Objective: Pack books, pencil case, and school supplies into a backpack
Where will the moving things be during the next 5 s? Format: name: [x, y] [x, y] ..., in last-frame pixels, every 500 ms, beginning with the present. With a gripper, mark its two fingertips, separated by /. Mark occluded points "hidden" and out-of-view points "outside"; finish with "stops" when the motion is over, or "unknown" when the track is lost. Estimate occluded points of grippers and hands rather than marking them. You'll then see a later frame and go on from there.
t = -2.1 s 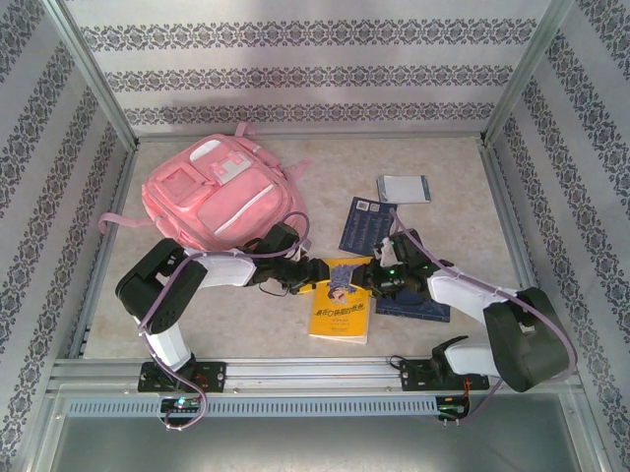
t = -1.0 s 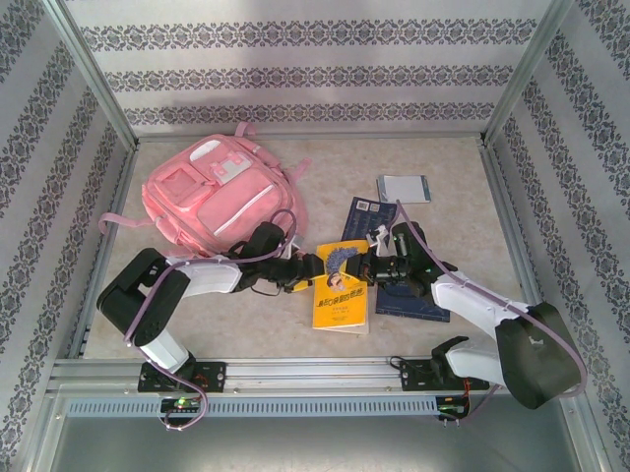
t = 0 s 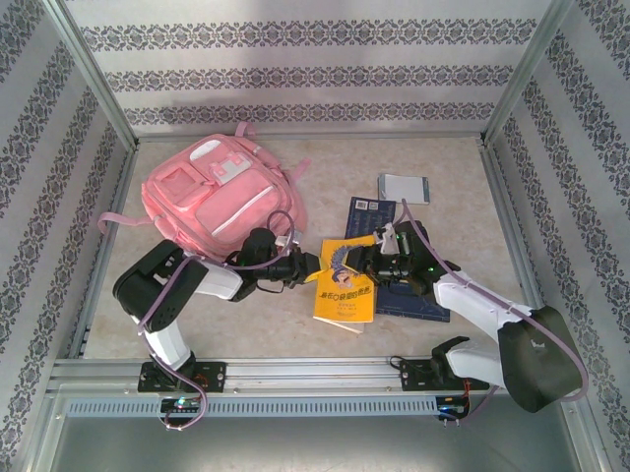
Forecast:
yellow book: [345, 281] [341, 289] [330, 286] [333, 271] [322, 200] [315, 171] [305, 153] [304, 152] [304, 154] [321, 168] [348, 190]
robot's left gripper: [327, 272]/[329, 270] [322, 276]/[324, 274] [326, 278]/[331, 273] [328, 263]/[331, 262] [315, 193]/[317, 191] [306, 164]/[308, 162] [295, 149]/[297, 148] [294, 147]/[296, 145] [292, 153]/[294, 150] [293, 156]/[295, 154] [285, 173]/[295, 166]
robot's right gripper: [341, 262]/[349, 269] [353, 277]/[369, 284] [345, 283]/[354, 287] [350, 266]/[367, 272] [348, 215]/[359, 227] [338, 189]/[336, 201] [351, 181]/[348, 194] [343, 175]/[338, 184] [345, 166]/[342, 170] [340, 160]/[338, 164] [362, 173]/[362, 175]

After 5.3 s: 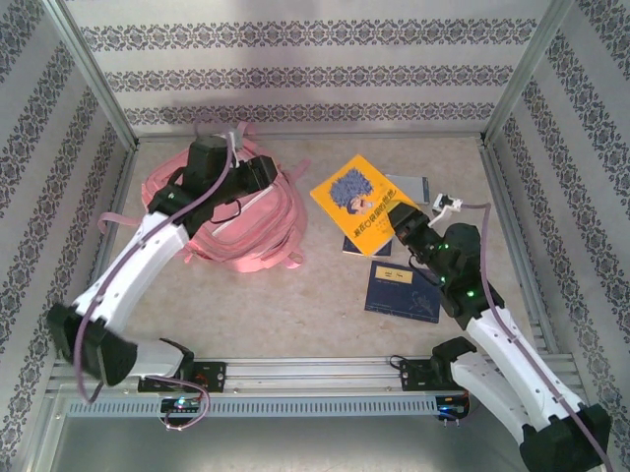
pink backpack: [223, 202] [223, 202] [223, 202] [224, 202] [229, 203] [239, 206] [247, 211] [254, 220] [259, 223] [262, 222] [257, 219]
yellow book: [364, 204] [362, 236] [359, 250] [357, 253] [359, 256] [367, 255] [371, 253] [367, 246] [348, 238] [306, 229] [281, 222]
robot's left gripper: [260, 174]/[277, 168] [252, 202]/[271, 199] [247, 207]/[267, 206] [239, 209]/[259, 208] [256, 218]/[267, 215] [271, 218]/[272, 218] [272, 191]/[272, 191] [270, 185]/[270, 185] [273, 182]/[274, 182] stops
robot's right gripper: [388, 203]/[389, 206] [384, 229]/[386, 231] [380, 243]/[382, 245] [379, 245]/[381, 246] [377, 247]/[379, 248] [385, 247]/[388, 249] [388, 247]/[391, 249] [393, 236]/[396, 237] [371, 228]/[373, 230] [333, 218]/[335, 220] [281, 207]/[284, 208]

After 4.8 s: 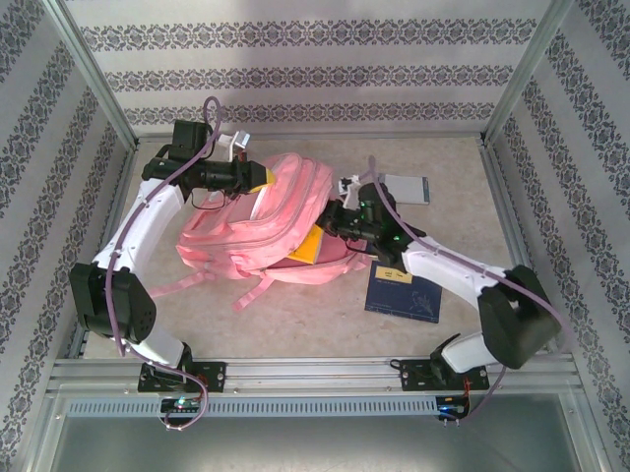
pink backpack: [266, 222] [244, 214] [250, 214] [265, 219] [260, 223] [247, 225] [245, 226] [241, 224] stops
navy book with yellow label: [404, 291] [404, 291] [404, 291] [404, 291] [404, 291] [404, 291] [396, 293] [377, 298] [357, 303] [353, 305] [353, 305]
robot's left gripper: [276, 180]/[276, 180] [267, 174]/[268, 174] [264, 172]/[265, 171] [264, 175]/[265, 175] [259, 192]/[259, 192] [250, 202]/[261, 200] [309, 236]/[325, 237] [338, 271]/[354, 271] [325, 279]/[342, 280] [324, 294]/[340, 295] [325, 294]/[339, 295]
robot's right gripper: [304, 211]/[307, 213] [258, 198]/[267, 201] [260, 198]/[285, 200] [294, 200]/[318, 201] [330, 202]/[355, 205] [414, 228]/[443, 249] [418, 253]/[441, 279] [377, 270]/[399, 289] [374, 280]/[397, 295] [367, 291]/[389, 301] [372, 293]/[386, 297]

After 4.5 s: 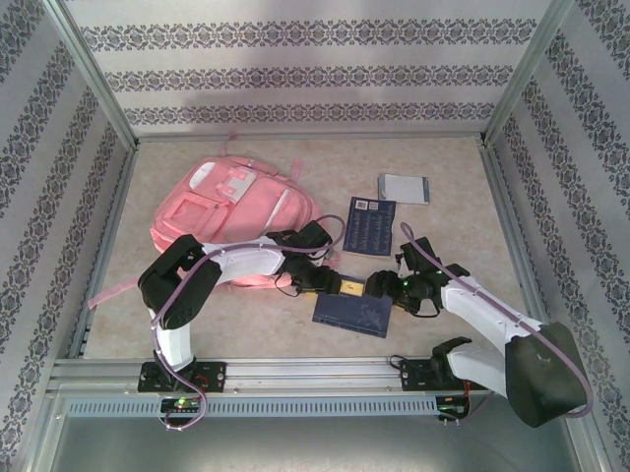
navy book with yellow label: [353, 305] [353, 305] [352, 299] [356, 286] [360, 279] [363, 280] [370, 277] [371, 236] [362, 194] [360, 182] [355, 175]
navy book with QR codes: [369, 227] [369, 227] [369, 227] [370, 226] [373, 223] [380, 220] [383, 217] stops
robot's left gripper: [324, 294]/[340, 295] [325, 294]/[339, 295] [322, 291]/[338, 292] [312, 280]/[332, 280] [324, 290]/[340, 276] [342, 286]/[348, 278] [348, 278]/[349, 277] [360, 224]/[361, 223] [340, 195]/[341, 193] [340, 175]/[341, 174] [332, 172]/[334, 171]
robot's right gripper: [367, 290]/[390, 301] [372, 293]/[386, 297] [379, 292]/[380, 292] [381, 285]/[381, 285] [384, 279]/[385, 279] [386, 281]/[386, 281] [391, 274]/[402, 291] [401, 245]/[422, 263] [384, 211]/[388, 236] [375, 201]/[374, 226] [374, 181]/[371, 197]

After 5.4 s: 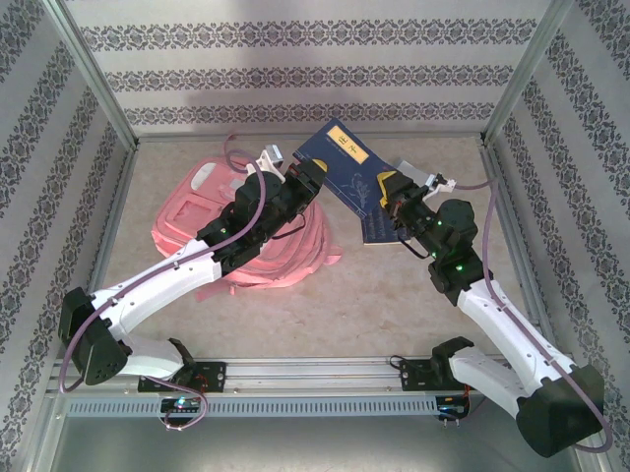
pink backpack: [240, 222] [240, 222] [240, 222] [240, 222] [240, 222] [242, 223] [252, 227] [262, 234] [274, 253] [273, 241] [273, 230]
navy book with yellow label: [349, 168] [349, 168] [352, 173] [360, 194] [369, 222] [377, 245] [376, 245] [370, 244] [346, 239] hidden hidden
robot's left gripper: [326, 169]/[327, 168] [325, 171]/[325, 169] [327, 173]/[328, 172] [296, 181]/[311, 175] [283, 214]/[300, 217] [284, 223]/[295, 225] [289, 225]/[290, 225] [277, 195]/[278, 195] [264, 202]/[264, 202] [266, 192]/[266, 192] [271, 178]/[272, 178]
robot's right gripper: [379, 174]/[378, 179] [375, 164]/[373, 170] [367, 168]/[366, 171] [391, 189]/[392, 191] [394, 222]/[397, 223] [387, 235]/[390, 236] [388, 235]/[391, 236] [383, 232]/[386, 233] [363, 228]/[365, 229] [333, 236]/[334, 237] [276, 233]/[278, 234]

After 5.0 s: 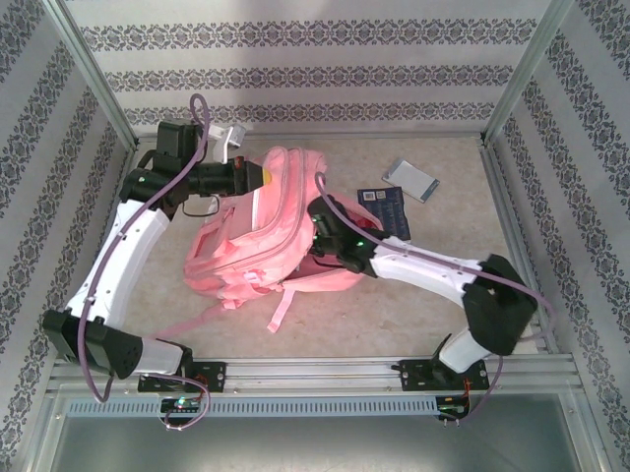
pink backpack: [273, 230] [267, 220] [276, 226] [272, 226] [244, 234] [253, 238] [261, 243] [260, 244] [255, 242] [249, 240] [249, 240]
navy book with QR codes: [384, 216] [384, 216] [384, 216] [384, 216] [384, 216] [384, 216] [384, 216] [384, 219] [383, 225] [383, 230] [383, 249]
robot's left gripper: [272, 178]/[272, 177] [268, 165]/[268, 165] [263, 176]/[264, 176] [253, 182]/[254, 182] [268, 198]/[269, 198] [294, 224]/[294, 225] [315, 259]/[316, 259] [298, 251]/[307, 257] [295, 215]/[315, 226] [316, 205]/[337, 210] [350, 230]/[366, 229]
robot's right gripper: [275, 233]/[278, 234] [244, 219]/[271, 224] [267, 225]/[295, 222] [312, 220]/[342, 219] [354, 211]/[384, 216] [367, 191]/[397, 202] [370, 189]/[399, 202] [384, 183]/[413, 194] [378, 206]/[404, 210] [380, 227]/[405, 231] [401, 239]/[419, 252]

